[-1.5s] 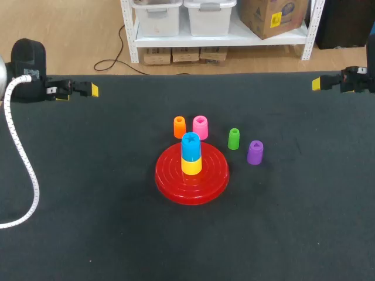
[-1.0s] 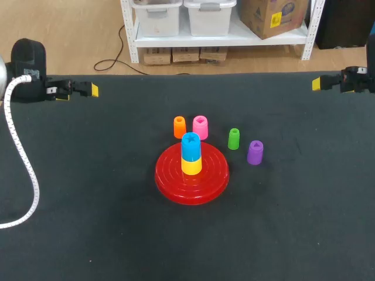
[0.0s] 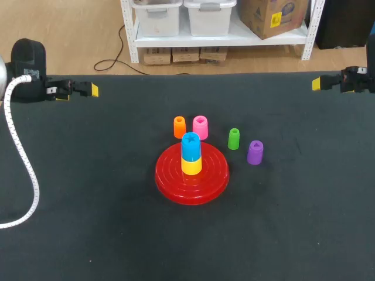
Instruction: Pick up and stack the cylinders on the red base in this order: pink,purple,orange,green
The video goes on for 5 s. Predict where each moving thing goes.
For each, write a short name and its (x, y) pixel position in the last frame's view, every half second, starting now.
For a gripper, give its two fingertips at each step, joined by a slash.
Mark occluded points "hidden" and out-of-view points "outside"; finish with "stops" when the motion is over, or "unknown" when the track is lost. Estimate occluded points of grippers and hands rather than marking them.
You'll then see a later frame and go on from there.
robot's left gripper: (68, 96)/(95, 93) (68, 96)/(95, 93) (84, 103)/(110, 116) (111, 112)/(126, 138) (129, 118)/(135, 146) (109, 121)/(114, 150) (110, 117)/(115, 147) (112, 114)/(119, 144) stops

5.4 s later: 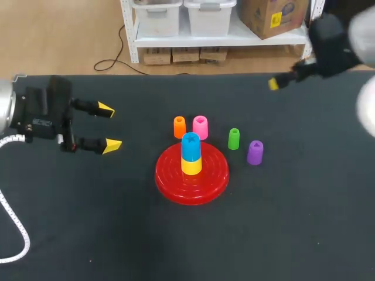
pink cylinder: (200, 128) (200, 128) (200, 128) (200, 128) (200, 128) (200, 128) (200, 127) (200, 127) (194, 107) (193, 98) (188, 97)
robot's right gripper: (274, 86)/(300, 77) (228, 99)/(254, 84) (205, 114)/(228, 98) (199, 124)/(221, 105) (196, 128)/(217, 109) (192, 130)/(213, 111) (196, 126)/(207, 117) (197, 123)/(205, 117) (192, 104)/(200, 96) (191, 93)/(198, 84) (188, 94)/(192, 83)

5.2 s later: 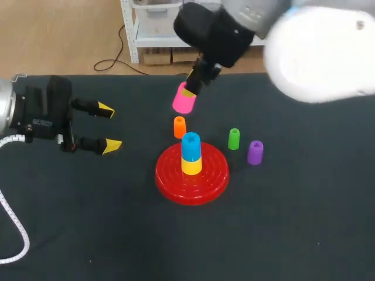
pink cylinder: (185, 98) (193, 103) (197, 114) (197, 123) (192, 127) (189, 130) stops
robot's right gripper: (187, 94)/(191, 83) (197, 101)/(201, 89) (203, 114)/(207, 102) (197, 122)/(200, 110) (189, 126)/(193, 114) (186, 129)/(190, 117) (185, 128)/(190, 116) (187, 131)/(192, 120) (189, 134)/(193, 122) (180, 129)/(188, 111) (197, 105)/(213, 75)

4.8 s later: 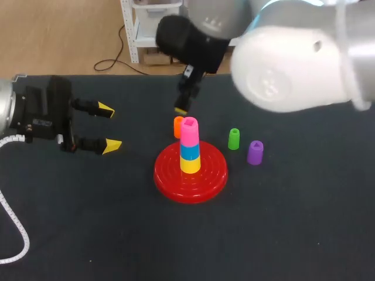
robot's right gripper: (182, 111)/(196, 80) (214, 108)/(231, 79) (243, 129)/(263, 101) (258, 145)/(279, 119) (260, 152)/(283, 129) (253, 149)/(278, 129) (253, 148)/(277, 128) (253, 152)/(278, 134) (249, 151)/(274, 133) (249, 151)/(271, 135) (254, 149)/(263, 143)

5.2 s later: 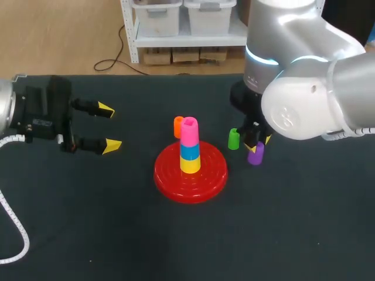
purple cylinder: (256, 153) (249, 129) (231, 105) (209, 103) (196, 113) (191, 116) stops
robot's right gripper: (253, 150)/(262, 144) (248, 134)/(257, 127) (230, 97)/(239, 89) (201, 98)/(208, 88) (195, 114)/(202, 104) (188, 112)/(195, 102) (187, 115)/(194, 105) (184, 116)/(192, 106) (183, 88)/(208, 66) (183, 104)/(210, 84) (183, 119)/(210, 104)

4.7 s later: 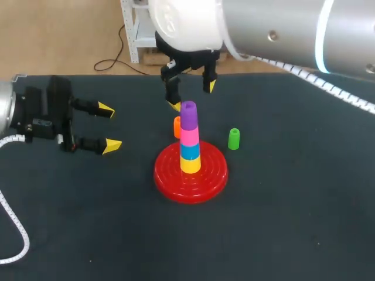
orange cylinder: (180, 127) (180, 127) (180, 127) (180, 127) (180, 127) (180, 127) (180, 127) (181, 127) (181, 127) (181, 127) (182, 113)
robot's right gripper: (180, 110)/(207, 93) (182, 124)/(209, 108) (174, 123)/(201, 109) (177, 123)/(205, 109) (175, 124)/(202, 110) (170, 127)/(196, 113) (175, 129)/(191, 120) (175, 125)/(188, 119) (176, 125)/(187, 119) (177, 125)/(185, 120) (179, 116)/(188, 112)

